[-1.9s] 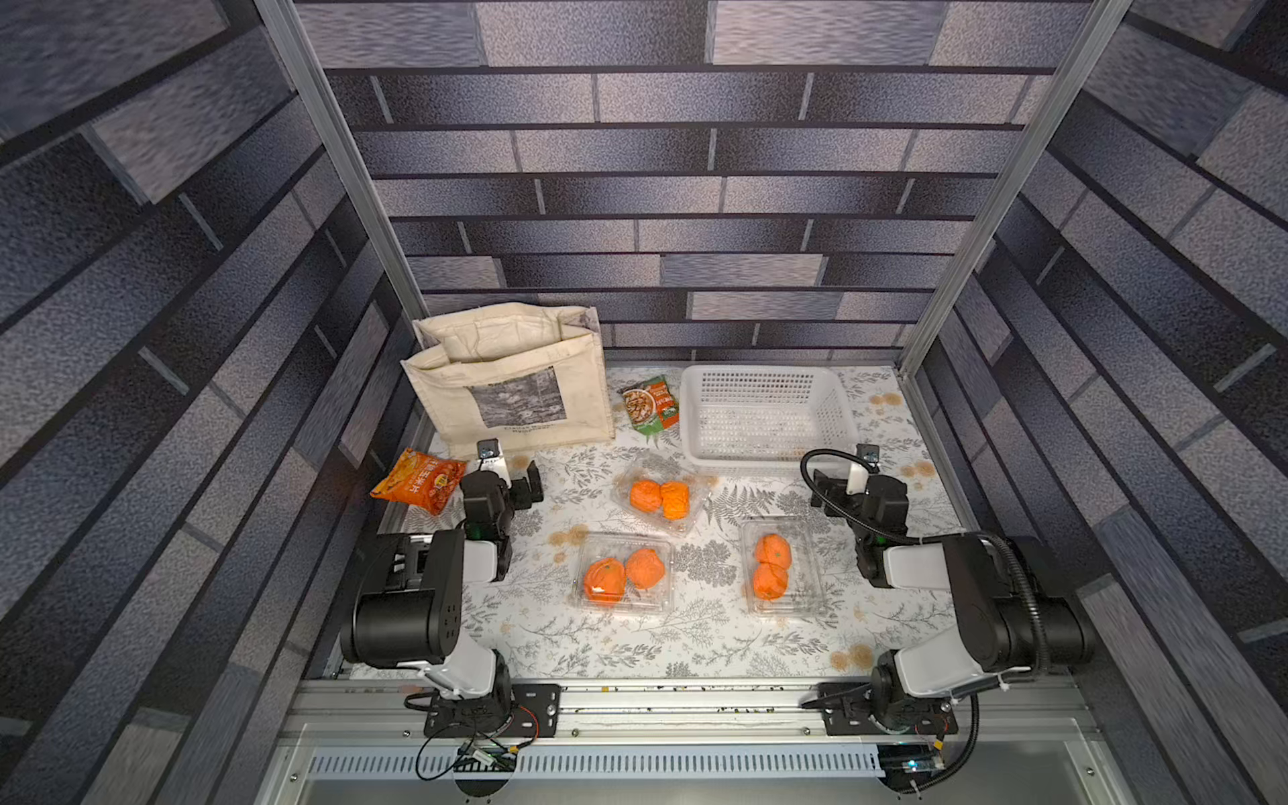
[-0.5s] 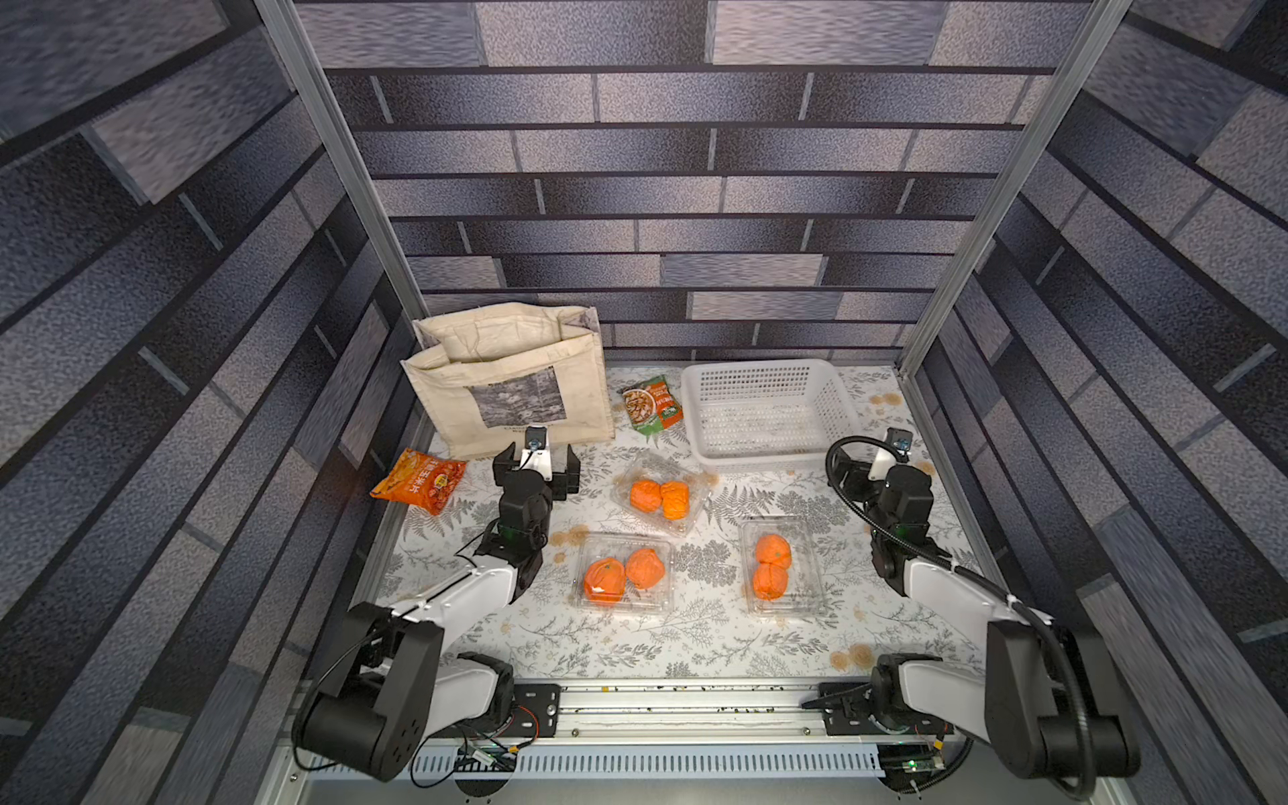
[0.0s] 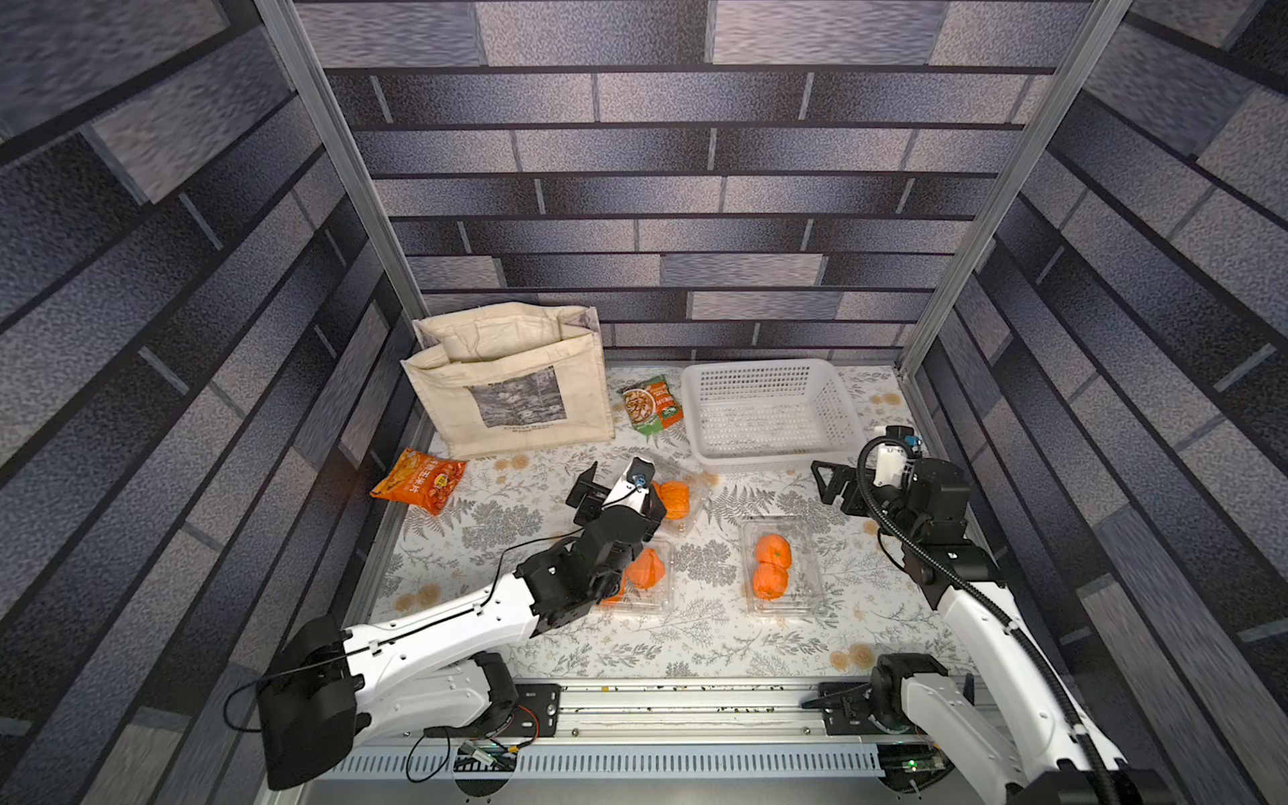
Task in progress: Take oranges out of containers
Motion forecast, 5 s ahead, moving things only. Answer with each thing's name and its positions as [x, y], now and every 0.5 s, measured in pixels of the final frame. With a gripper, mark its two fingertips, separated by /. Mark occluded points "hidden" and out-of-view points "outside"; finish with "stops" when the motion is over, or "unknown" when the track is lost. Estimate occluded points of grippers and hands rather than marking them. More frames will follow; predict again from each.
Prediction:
clear clamshell container of oranges: [781, 563] [781, 563] [781, 563] [779, 563] [779, 563] [781, 563] [781, 563] [765, 568] [737, 582] [727, 582] [724, 582]
clear clamshell container of oranges: [624, 574] [624, 574] [624, 574] [622, 572] [600, 567] stops
robot's left gripper: [595, 464]/[647, 486] [627, 530]/[677, 565] [627, 551]/[677, 580] [628, 554]/[676, 583] [599, 545]/[649, 566] [640, 531]/[692, 556] [698, 548]/[746, 574] [696, 542]/[745, 563] [679, 536]/[730, 556] [667, 533]/[717, 555] [674, 551]/[723, 575]
robot's right gripper: [815, 463]/[856, 470] [799, 517]/[832, 526] [778, 552]/[818, 554] [777, 555]/[825, 556] [776, 555]/[827, 554] [789, 543]/[833, 549] [790, 553]/[816, 559] [773, 557]/[792, 564] [751, 572]/[770, 578] [745, 551]/[764, 557] [775, 571]/[789, 578]

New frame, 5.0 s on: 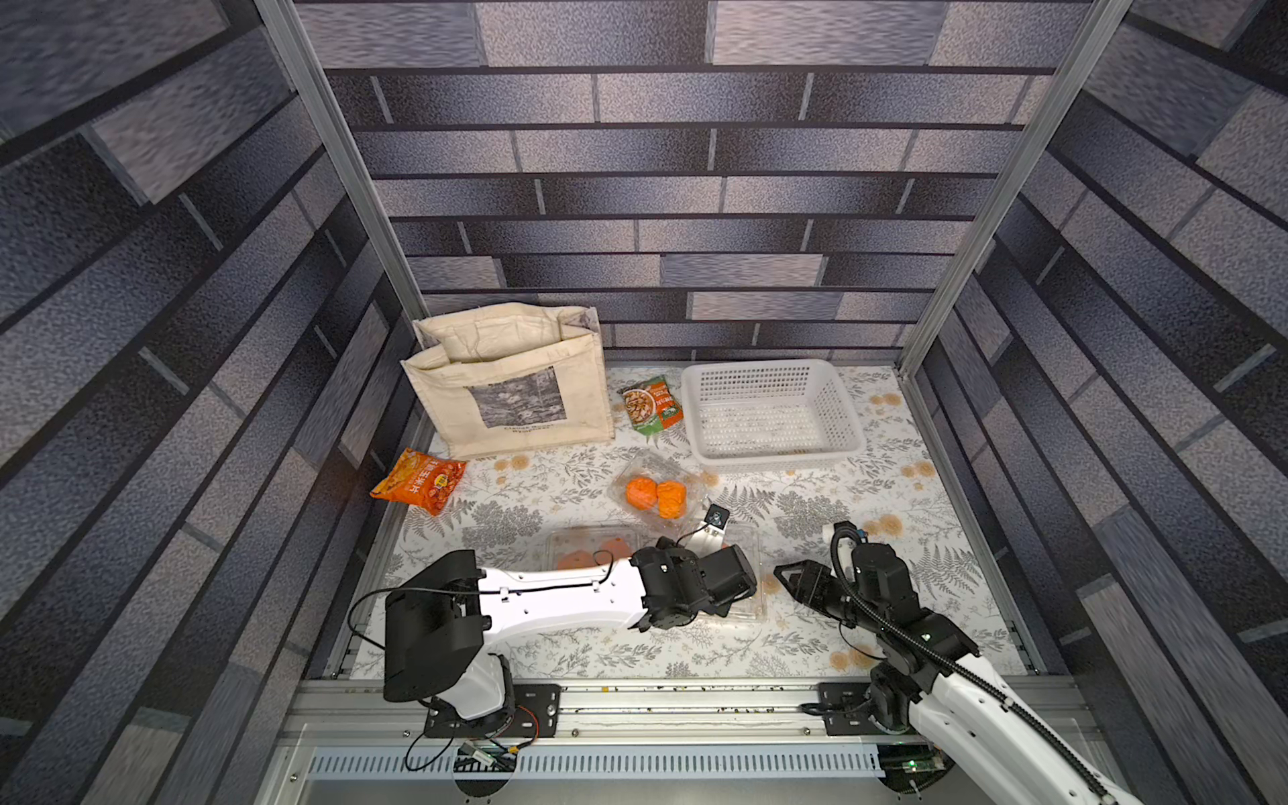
clear clamshell container of oranges: [724, 582] [722, 579] [722, 575] [721, 571] [719, 561] stops
robot's left gripper: [674, 551]/[723, 575] [679, 547]/[731, 567] [668, 538]/[718, 555] [660, 511]/[706, 534] [676, 495]/[720, 520] [678, 482]/[719, 509] [672, 493]/[716, 518] stops
robot's right gripper: [775, 571]/[789, 578] [768, 580]/[780, 587] [767, 569]/[776, 574] [768, 579]/[779, 585] [764, 579]/[775, 584] [766, 566]/[775, 570] [757, 570]/[765, 573] [749, 581]/[756, 584] stops

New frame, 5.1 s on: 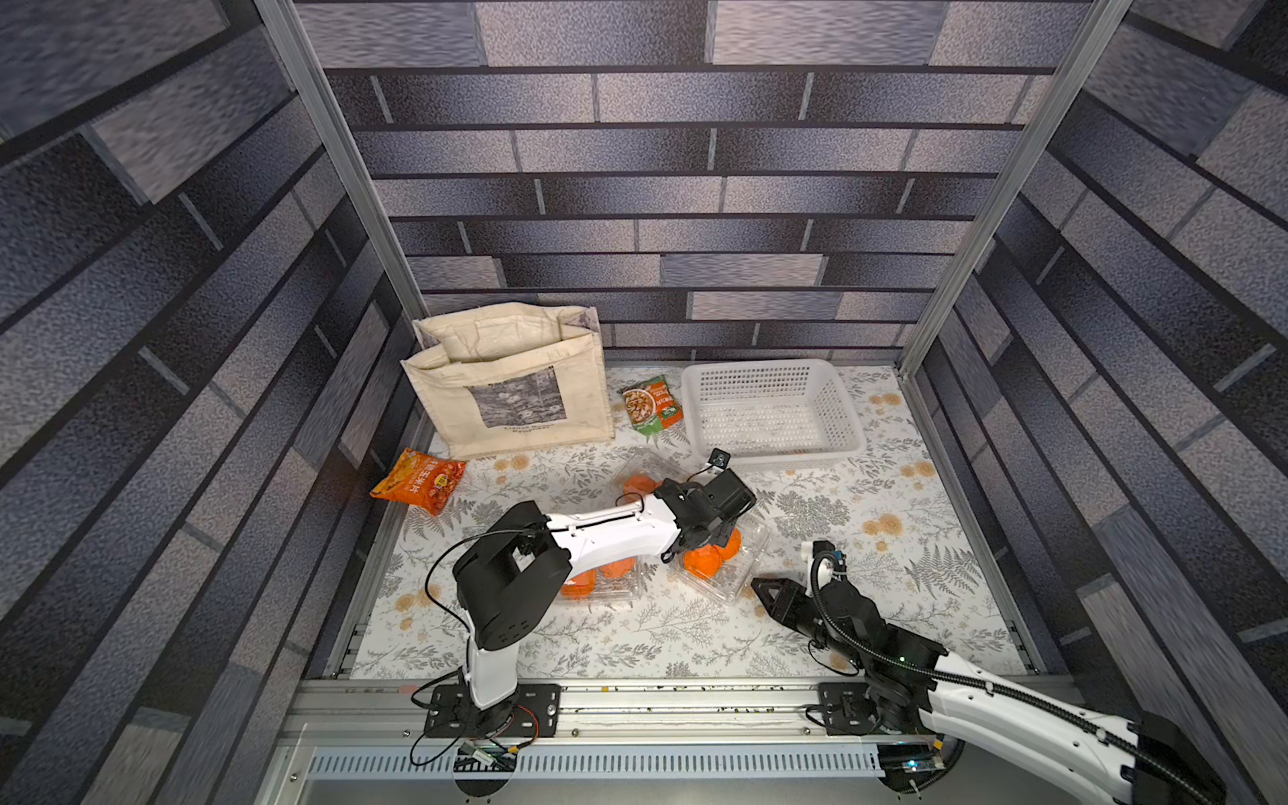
clear clamshell container of oranges: [717, 553] [717, 553] [716, 551] [714, 549] [712, 545] [700, 535] [684, 526] stops
clear clamshell container of oranges: [654, 491] [654, 491] [653, 491] [652, 491] [642, 491] [622, 493] stops
robot's left gripper: [671, 494]/[717, 515] [671, 494]/[717, 515] [674, 494]/[719, 515] [673, 494]/[719, 514] [666, 491]/[713, 507] [649, 485]/[696, 496] [628, 482]/[675, 490] stops
robot's right gripper: [753, 583]/[760, 587] [751, 582]/[759, 586] [746, 582]/[755, 587] [737, 581]/[748, 586] [740, 570]/[751, 574] [744, 561]/[756, 566] [719, 549]/[731, 553] [717, 561]/[725, 564] [723, 552]/[724, 552] [722, 547]/[722, 547] [722, 535]/[722, 535]

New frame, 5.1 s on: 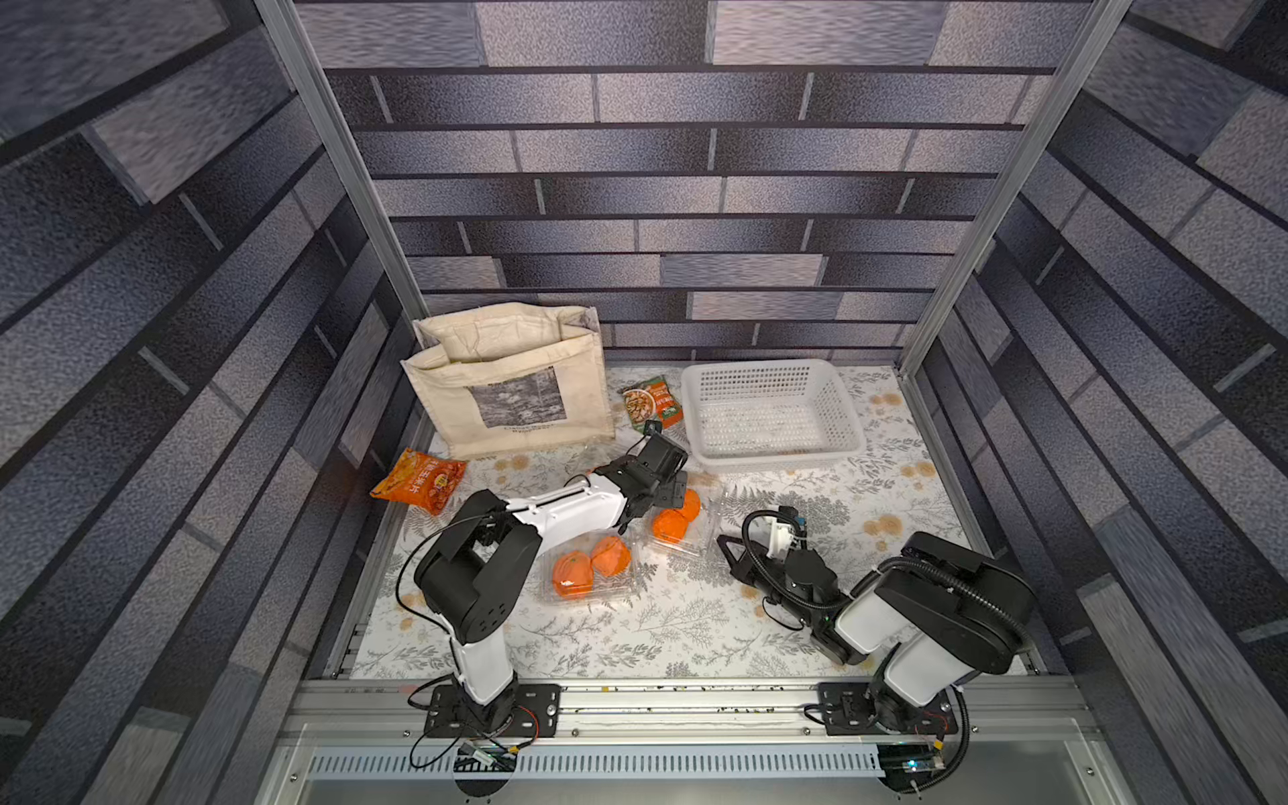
robot's left gripper: [627, 477]/[673, 484] [627, 476]/[673, 483] [628, 476]/[674, 482] [628, 476]/[674, 483] [623, 479]/[670, 485] [627, 484]/[672, 487] [631, 498]/[675, 503] [636, 505]/[681, 510] stops

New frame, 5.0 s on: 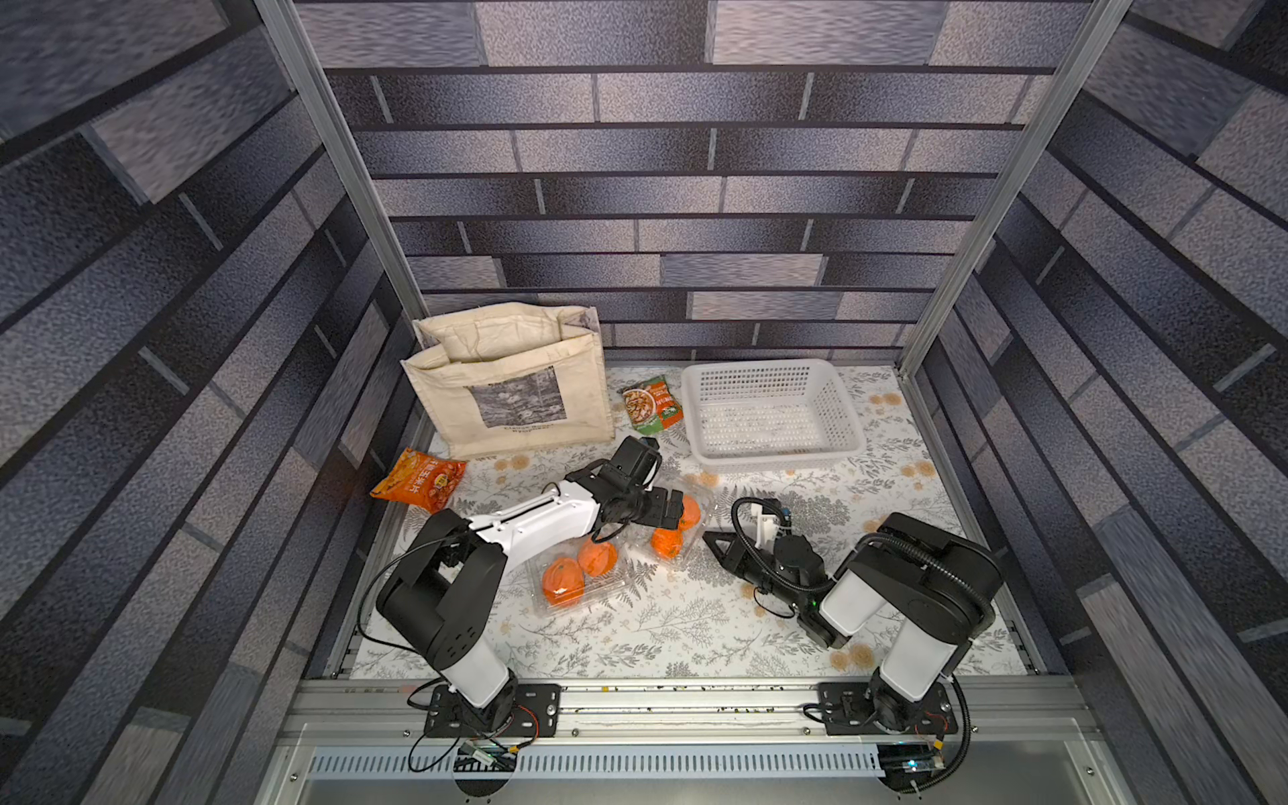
robot's right gripper: [705, 535]/[709, 538] [700, 537]/[704, 540] [694, 539]/[698, 542] [690, 540]/[694, 543] [688, 541]/[692, 543] [687, 540]/[692, 543] [687, 538]/[691, 541] [685, 537]/[689, 541] stops

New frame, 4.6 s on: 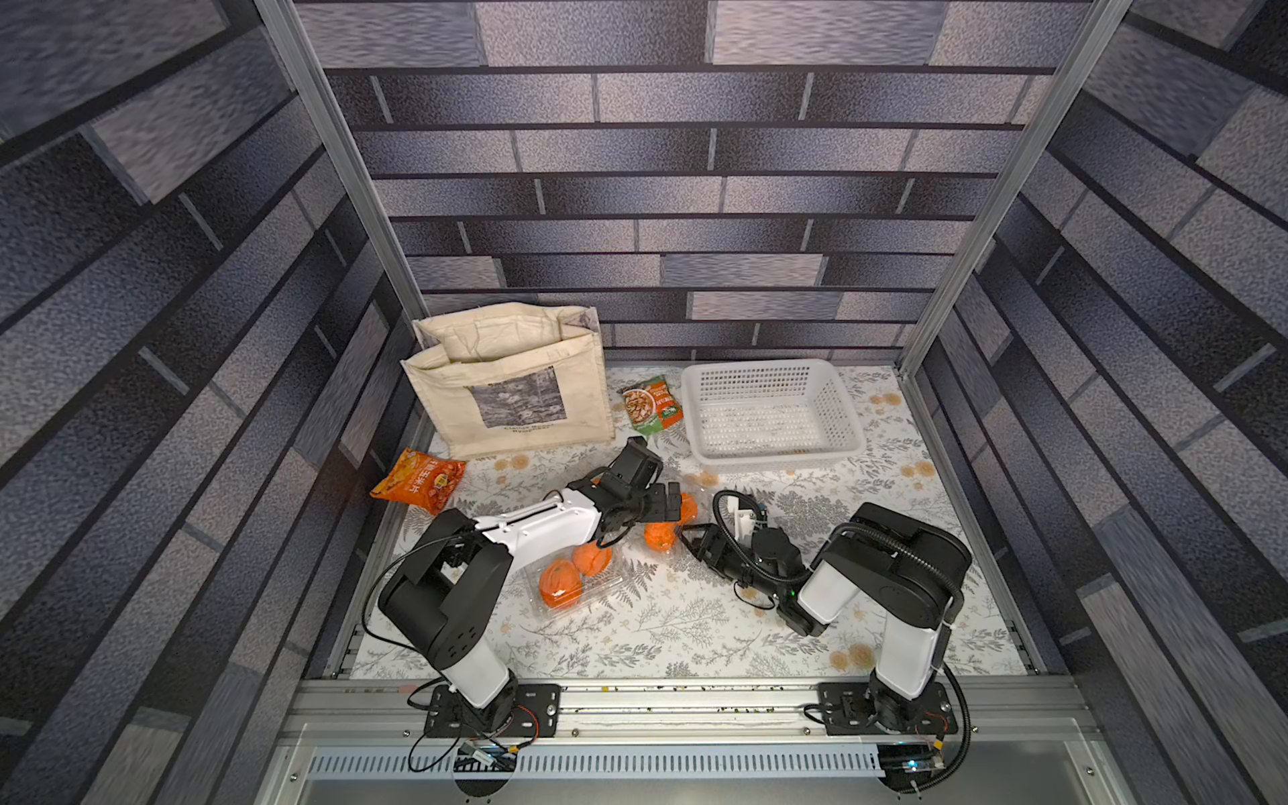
robot's left gripper: [636, 504]/[681, 503] [639, 507]/[684, 506] [634, 510]/[681, 509] [627, 490]/[677, 493] [663, 518]/[693, 526] [668, 527]/[697, 537] [675, 525]/[701, 537] [683, 530]/[694, 536] [688, 528]/[689, 529] [666, 499]/[667, 499] [651, 465]/[651, 465]
robot's right gripper: [676, 530]/[690, 542] [680, 537]/[685, 541] [682, 536]/[682, 536] [679, 537]/[679, 538] [677, 539]/[677, 539] [677, 541]/[678, 541] [681, 544]/[682, 545] [686, 547]/[686, 547] [688, 545]/[688, 546] [690, 540]/[690, 540] [700, 551]/[700, 551]

